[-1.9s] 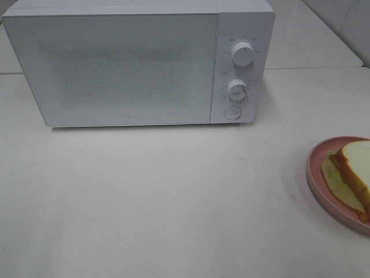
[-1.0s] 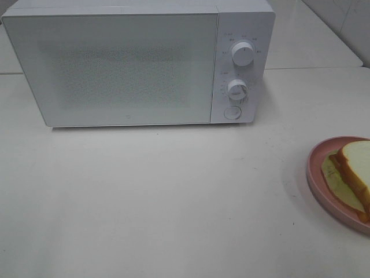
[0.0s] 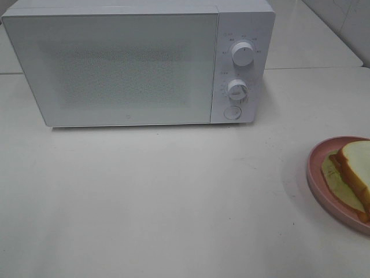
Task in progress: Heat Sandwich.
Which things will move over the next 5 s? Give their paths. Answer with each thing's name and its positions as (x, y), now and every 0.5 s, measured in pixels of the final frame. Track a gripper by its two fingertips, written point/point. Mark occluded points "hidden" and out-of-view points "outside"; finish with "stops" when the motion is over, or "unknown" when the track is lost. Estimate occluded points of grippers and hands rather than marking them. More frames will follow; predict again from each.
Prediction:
black robot gripper: outside outside outside (325, 81)/(332, 79) (300, 88)/(307, 86) (264, 106)/(270, 104) (244, 117)/(251, 115) (243, 111)/(249, 109) (257, 104)/(260, 108) (260, 126)/(260, 131) (247, 133)/(247, 139)

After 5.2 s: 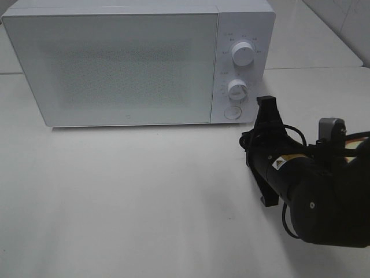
white microwave door: (119, 71) (119, 71) (119, 71) (119, 71) (119, 71) (117, 75) (100, 100) (77, 121) (69, 126) stops
black robot gripper: (242, 136)/(242, 142) (237, 124)/(237, 129) (233, 113)/(233, 118) (232, 111)/(232, 116) (228, 110)/(228, 115) (229, 110)/(229, 114) (230, 109)/(230, 114) (230, 109)/(230, 113) (230, 107)/(230, 112) stops

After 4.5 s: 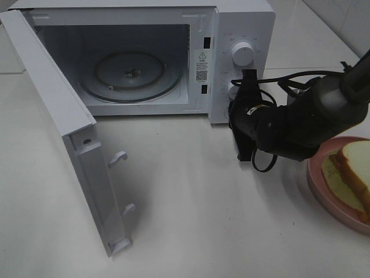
black robot gripper: (231, 105)/(231, 109) (230, 106)/(230, 110) (234, 111)/(235, 114) (259, 128)/(262, 131) (298, 153)/(304, 156) (300, 170)/(319, 170) (292, 182)/(321, 177) (290, 193)/(323, 185) (288, 204)/(325, 192) (296, 210)/(324, 196) (316, 202)/(325, 193)

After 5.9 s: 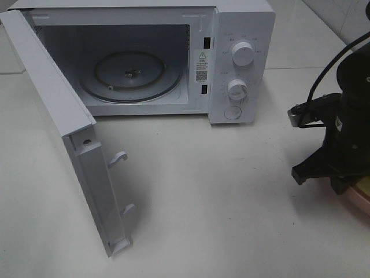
pink plate with sandwich: (369, 170) (369, 166) (369, 155) (368, 154) (357, 156) (336, 158) (317, 156) (279, 141) (247, 130) (223, 127) (206, 128)
black robot gripper: (339, 193)/(346, 185) (339, 196)/(347, 186) (340, 186)/(347, 178) (337, 190)/(344, 181) (329, 194)/(336, 184) (316, 197)/(322, 186) (301, 196)/(305, 185) (276, 190)/(279, 178) (256, 186)/(257, 173) (243, 185)/(243, 172) (238, 178)/(236, 166)

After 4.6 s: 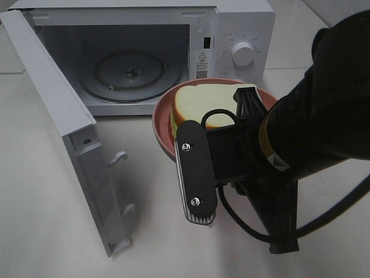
pink plate with sandwich: (219, 126) (202, 129) (192, 130) (186, 124) (181, 118) (175, 112) (159, 109) (141, 102) (129, 96) (123, 90) (120, 82)
black robot gripper: (240, 185)/(240, 172) (237, 177)/(235, 164) (232, 173)/(230, 162) (229, 165)/(226, 154) (225, 157)/(223, 146) (221, 149)/(219, 138) (202, 143)/(199, 133) (180, 134)/(178, 124) (164, 125)/(162, 115) (153, 116)/(151, 107) (144, 107)/(143, 98)

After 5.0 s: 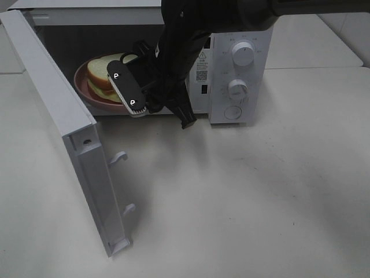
pink plate with sandwich: (120, 82) (130, 73) (133, 69) stops
black robot gripper: (144, 107)/(143, 98) (141, 96)/(140, 88) (139, 93)/(138, 86) (135, 94)/(135, 85) (134, 97)/(133, 82) (134, 100)/(134, 77) (135, 104)/(135, 73) (147, 112)/(149, 52) (163, 124)/(169, 40) (183, 137)/(193, 45) (199, 145)/(213, 49)

